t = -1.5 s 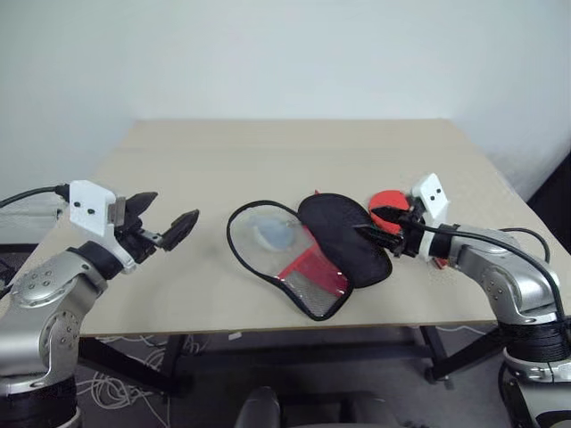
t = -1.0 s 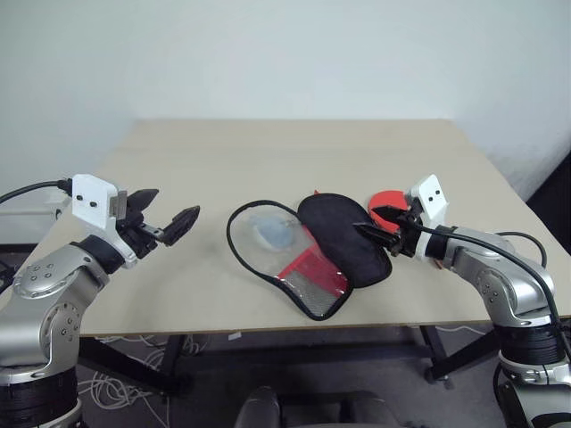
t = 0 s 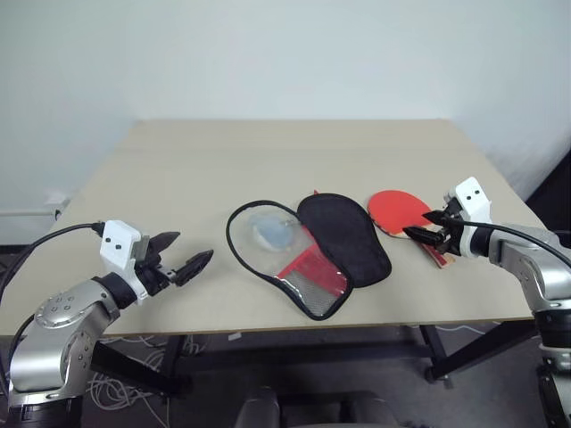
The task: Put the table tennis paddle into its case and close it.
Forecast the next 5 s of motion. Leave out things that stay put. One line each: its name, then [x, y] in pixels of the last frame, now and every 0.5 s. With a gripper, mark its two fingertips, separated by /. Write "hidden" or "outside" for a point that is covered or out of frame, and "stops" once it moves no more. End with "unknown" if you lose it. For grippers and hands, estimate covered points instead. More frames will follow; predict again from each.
red table tennis paddle: [406, 222] [405, 222] [405, 222] [371, 218] [330, 212] [334, 214] [338, 226] stops
left gripper: [180, 233]/[213, 251] [182, 225]/[215, 245] [185, 218]/[218, 239] [185, 217]/[219, 238] [185, 217]/[219, 237] [185, 219]/[219, 238] [185, 220]/[219, 239] [185, 219]/[219, 238] [204, 223]/[236, 242] [227, 228]/[257, 248] [252, 247]/[269, 254]
right gripper: [422, 215]/[402, 229] [424, 219]/[406, 237] [426, 223]/[410, 245] [393, 225]/[382, 242] [355, 225]/[347, 241] [355, 223]/[349, 243] [356, 231]/[351, 253] [355, 234]/[344, 257] [373, 206]/[355, 232] [394, 171]/[372, 201] [390, 193]/[378, 230]

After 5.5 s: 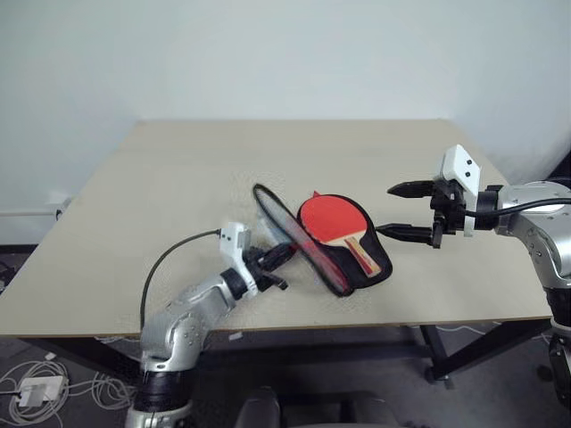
red and black paddle case: [325, 240] [332, 238] [340, 237] [344, 236] [344, 236] [344, 236] [344, 236] [344, 236] [345, 237] [350, 238] [353, 238]
left gripper: [291, 244]/[297, 247] [298, 245]/[303, 248] [305, 246]/[309, 249] [326, 252]/[329, 254] [348, 260]/[351, 259] [356, 267]/[359, 264] [354, 265]/[362, 259] [341, 270]/[357, 258] [334, 275]/[353, 259] [338, 275]/[355, 259] [342, 272]/[359, 254]
right gripper: [387, 191]/[375, 229] [388, 189]/[376, 227] [389, 188]/[377, 226] [387, 189]/[375, 226] [385, 190]/[373, 227] [385, 191]/[372, 228] [384, 193]/[370, 231] [383, 194]/[369, 232] [381, 195]/[367, 232] [378, 197]/[364, 234] [379, 201]/[364, 237]

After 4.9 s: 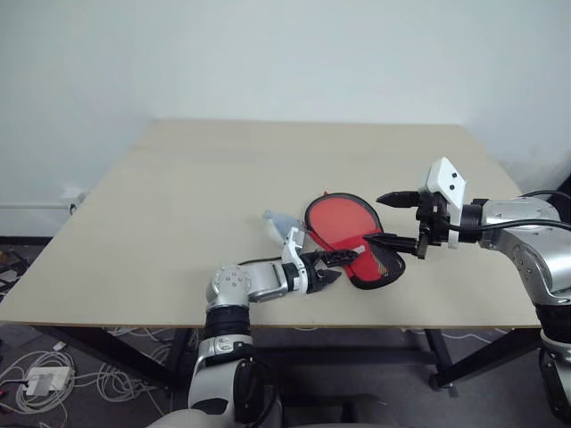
red table tennis paddle: [348, 230] [348, 230] [352, 231] [353, 231] [353, 231] [356, 232] [354, 246] [345, 266] [338, 280] [335, 289] [335, 291]
red and black paddle case: [353, 238] [353, 238] [358, 239] [359, 239] [359, 239] [362, 240] [361, 254] [351, 276] [342, 294] [337, 304] [335, 306]
blue plush zipper charm: [285, 227] [285, 227] [288, 227] [289, 227] [289, 227] [289, 228] [289, 232] [278, 241] [271, 245] [267, 248] [267, 249]
left gripper: [342, 273]/[359, 254] [344, 270]/[362, 251] [349, 267]/[367, 246] [351, 265]/[370, 244] [353, 263]/[369, 250] [355, 267]/[360, 261] [352, 285]/[354, 283] [335, 312]/[338, 310] [319, 328]/[321, 326] [311, 337]/[313, 335] [303, 321]/[309, 323]
right gripper: [376, 200]/[362, 236] [391, 206]/[371, 238] [384, 214]/[370, 250] [382, 214]/[369, 251] [381, 213]/[368, 250] [378, 212]/[365, 249] [375, 212]/[361, 247] [370, 214]/[358, 251] [373, 226]/[368, 266] [375, 235]/[372, 276] [369, 238]/[367, 275]

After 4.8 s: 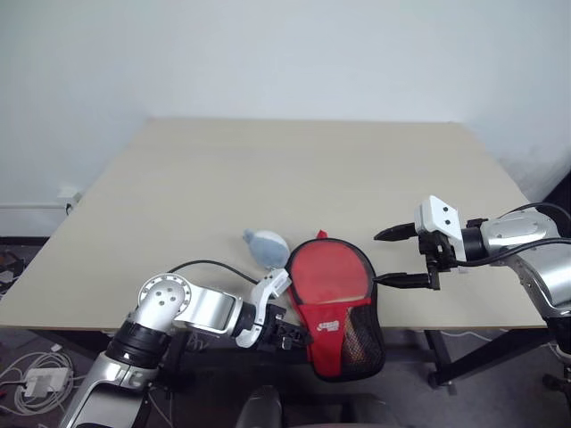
left gripper: [309, 341]/[312, 339] [294, 290]/[305, 298] [280, 240]/[298, 258] [254, 219]/[277, 235] [248, 229]/[271, 238] [254, 239]/[276, 246] [262, 244]/[282, 250] [271, 251]/[290, 256] [275, 251]/[292, 254] [273, 243]/[285, 243] [269, 242]/[276, 240]
right gripper: [374, 238]/[372, 279] [363, 237]/[360, 269] [352, 236]/[348, 259] [332, 242]/[329, 250] [319, 249]/[316, 253] [313, 261]/[311, 264] [312, 264]/[309, 267] [311, 265]/[308, 268] [310, 266]/[307, 269] [307, 267]/[305, 269] [305, 268]/[302, 271]

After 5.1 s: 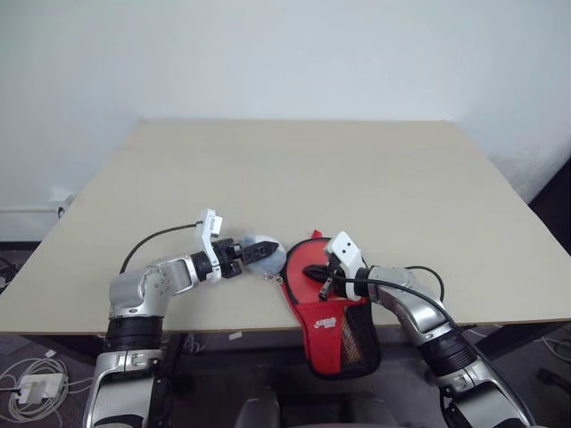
blue plush zipper charm: [264, 254] [261, 252] [260, 249] [257, 244] [256, 236] [259, 225] [273, 212] [293, 208] [305, 205] [318, 209] [328, 224]
left gripper: [272, 247]/[279, 244] [271, 246]/[277, 242] [267, 242]/[273, 238] [263, 237]/[269, 233] [262, 230]/[267, 226] [265, 220]/[269, 215] [278, 207]/[282, 203] [299, 204]/[302, 200] [311, 201]/[315, 197] [324, 205]/[329, 202] [335, 222]/[341, 223]

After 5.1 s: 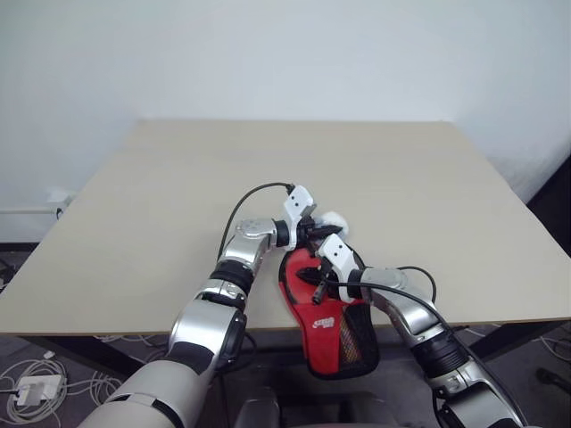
blue plush zipper charm: [329, 227] [326, 229] [327, 220] [322, 215] [323, 215] [323, 213] [322, 213] [322, 213] [326, 215] [326, 214] [332, 202]
left gripper: [336, 226]/[343, 228] [325, 214]/[337, 237] [321, 202]/[341, 225] [317, 181]/[337, 199] [300, 176]/[321, 192] [300, 212]/[308, 219] [319, 252]/[322, 255] [320, 264]/[324, 266] [319, 268]/[323, 271] stops
right gripper: [298, 271]/[295, 274] [297, 271]/[294, 274] [294, 273]/[292, 276] [294, 274]/[291, 276] [294, 276]/[291, 279] [324, 234]/[309, 258] [337, 178]/[317, 203] [321, 188]/[304, 210] [322, 192]/[314, 210] [321, 193]/[318, 208] [327, 185]/[324, 199]

